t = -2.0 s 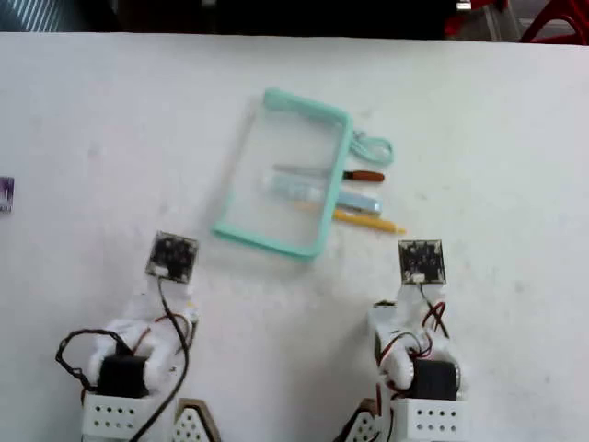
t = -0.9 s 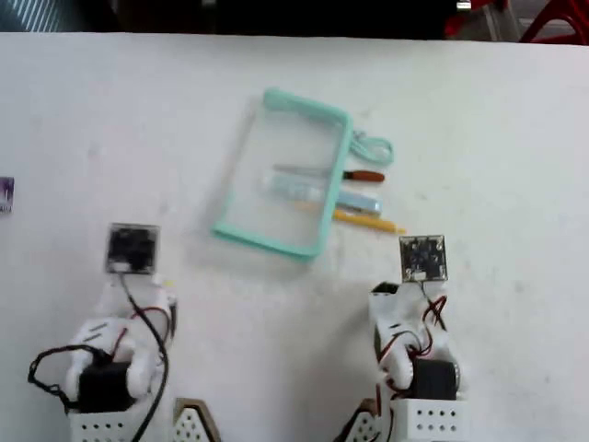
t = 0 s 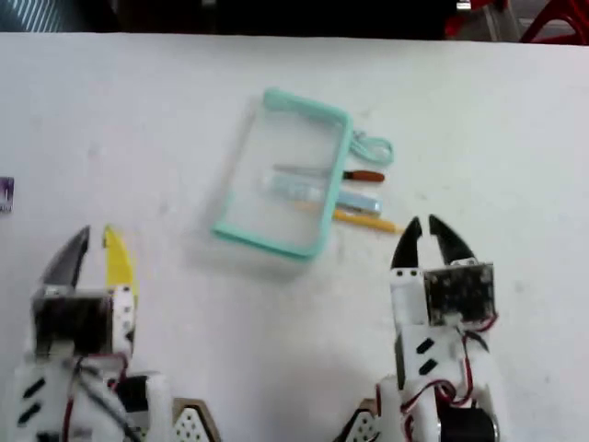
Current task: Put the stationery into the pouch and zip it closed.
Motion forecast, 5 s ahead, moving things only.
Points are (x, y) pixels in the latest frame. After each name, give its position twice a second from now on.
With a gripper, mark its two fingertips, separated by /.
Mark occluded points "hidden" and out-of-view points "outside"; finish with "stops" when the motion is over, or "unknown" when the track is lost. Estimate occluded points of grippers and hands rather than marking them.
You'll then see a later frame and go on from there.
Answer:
left gripper: (89, 225)/(108, 224) (70, 205)/(92, 204) (138, 184)/(175, 175) (156, 175)/(193, 174) (177, 168)/(215, 173) (205, 170)/(242, 178) (209, 183)/(244, 192) (212, 196)/(246, 205) (214, 202)/(247, 211) (213, 205)/(245, 215) (213, 205)/(245, 215)
right gripper: (417, 215)/(431, 215) (414, 191)/(429, 189) (386, 183)/(405, 183) (369, 187)/(392, 181) (356, 190)/(382, 180) (358, 186)/(389, 180) (361, 174)/(390, 167) (363, 162)/(391, 153) (358, 159)/(385, 150) (364, 157)/(381, 151) (387, 150)/(398, 148)

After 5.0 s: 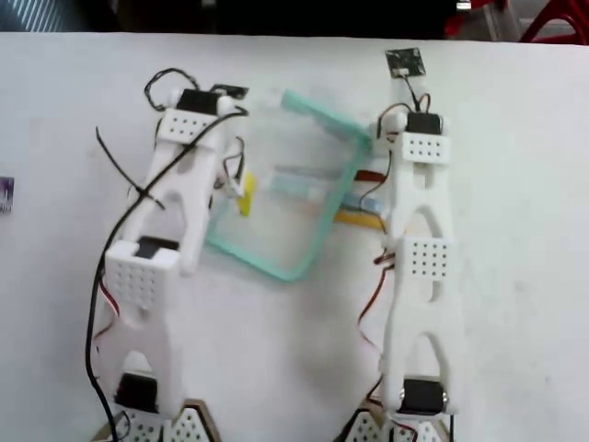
translucent pouch with teal zipper: (286, 184) (286, 184) (286, 184) (285, 184) (285, 184) (287, 194) (264, 212) (247, 288) (252, 289) (261, 269) (270, 248)
left gripper: (213, 205)/(245, 215) (213, 205)/(245, 215) (213, 205)/(245, 215) (209, 205)/(241, 215) (209, 205)/(241, 215) (199, 191)/(238, 198) (184, 169)/(226, 188) (169, 210)/(207, 243) (150, 214)/(195, 246) (130, 205)/(185, 232) (111, 196)/(175, 217)
right gripper: (387, 150)/(398, 148) (410, 150)/(419, 152) (414, 150)/(423, 152) (413, 147)/(422, 147) (410, 143)/(420, 140) (343, 77)/(352, 71) (289, 59)/(297, 42) (272, 123)/(278, 100) (260, 117)/(267, 93) (246, 87)/(255, 66) (233, 58)/(243, 39)

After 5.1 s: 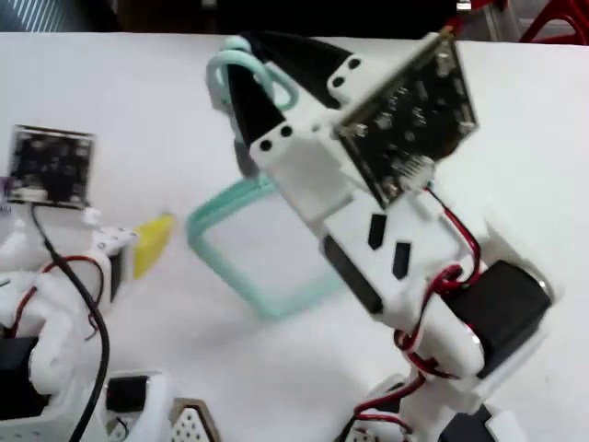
translucent pouch with teal zipper: (271, 244) (261, 252) (250, 260) (229, 267) (226, 258) (232, 267) (231, 267) (208, 232) (196, 204) (200, 188) (205, 176)
left gripper: (107, 194)/(173, 215) (90, 187)/(164, 195) (73, 180)/(155, 176) (65, 187)/(151, 183) (56, 206)/(152, 204) (107, 200)/(184, 210) (148, 193)/(205, 210) (151, 184)/(180, 192) (154, 165)/(166, 168) (156, 133)/(166, 135) (166, 105)/(177, 106)
right gripper: (230, 52)/(241, 33) (210, 88)/(219, 66) (190, 123)/(197, 99) (188, 121)/(195, 98) (200, 110)/(207, 87) (200, 110)/(208, 87) (214, 101)/(223, 80) (280, 60)/(291, 44) (323, 60)/(333, 47) (328, 120)/(338, 109) (314, 91)/(323, 81)

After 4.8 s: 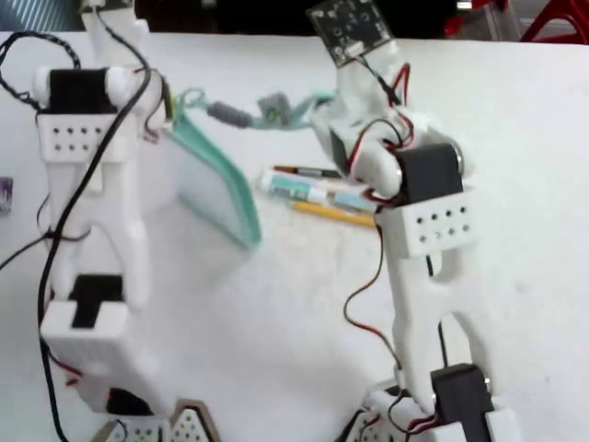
left gripper: (164, 106)/(175, 108) (169, 102)/(180, 104) (173, 100)/(184, 101) stops
right gripper: (320, 105)/(330, 96) (304, 71)/(313, 60) (313, 64)/(321, 50) (358, 97)/(368, 82) (387, 137)/(398, 121) (393, 189)/(403, 172) (399, 240)/(408, 224) (409, 261)/(418, 244) (377, 234)/(419, 200) (345, 207)/(419, 156) (282, 210)/(339, 155)

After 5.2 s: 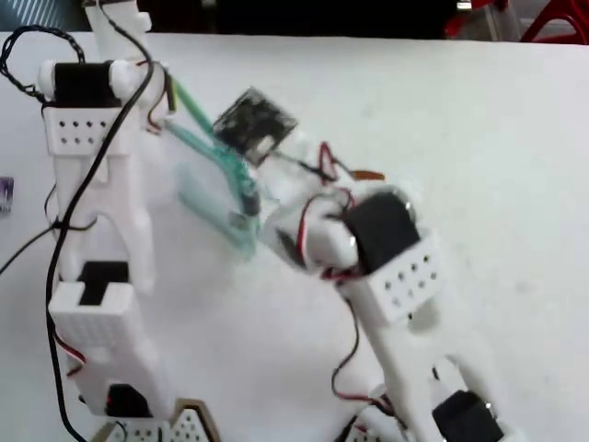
translucent pouch with teal zipper: (210, 172) (210, 172) (210, 169) (210, 167) (215, 163) (224, 162) (244, 173) (276, 192) (268, 222) (258, 253) (249, 279)
left gripper: (175, 99)/(186, 99) (175, 99)/(186, 99) (167, 96)/(186, 104) (159, 93)/(186, 109) (119, 77)/(184, 91) (81, 107)/(167, 125) (88, 158)/(169, 187) (159, 193)/(219, 230) (154, 222)/(216, 272) (145, 250)/(209, 313) (170, 275)/(234, 342)
right gripper: (258, 214)/(306, 158) (199, 200)/(243, 129) (207, 181)/(237, 133) (219, 162)/(235, 138) (233, 156)/(243, 141) (244, 156)/(254, 142) (263, 168)/(272, 153) (289, 189)/(294, 174) (292, 232)/(294, 214) (292, 276)/(292, 256) (287, 298)/(283, 278)

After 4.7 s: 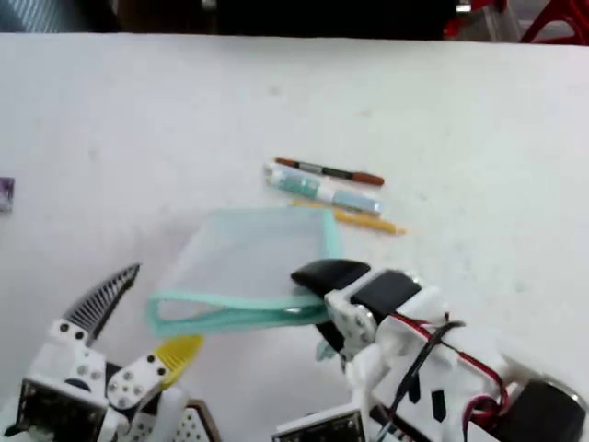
translucent pouch with teal zipper: (253, 267) (246, 290) (246, 281) (246, 273) (247, 264) (243, 247) (237, 237) (230, 234) (224, 232) (220, 230) (219, 227)
left gripper: (140, 263)/(206, 332) (197, 285)/(259, 350) (204, 276)/(258, 332) (212, 267)/(257, 314) (219, 258)/(256, 296) (224, 244)/(242, 260) (223, 236)/(234, 242) (218, 233)/(229, 238) stops
right gripper: (293, 296)/(291, 275) (282, 300)/(277, 281) (279, 289)/(277, 271) (275, 278)/(278, 261) (272, 267)/(278, 251) (265, 241)/(271, 226) (261, 218)/(273, 199) (260, 196)/(282, 171) (250, 184)/(281, 154) (234, 184)/(269, 151) (231, 179)/(268, 147)

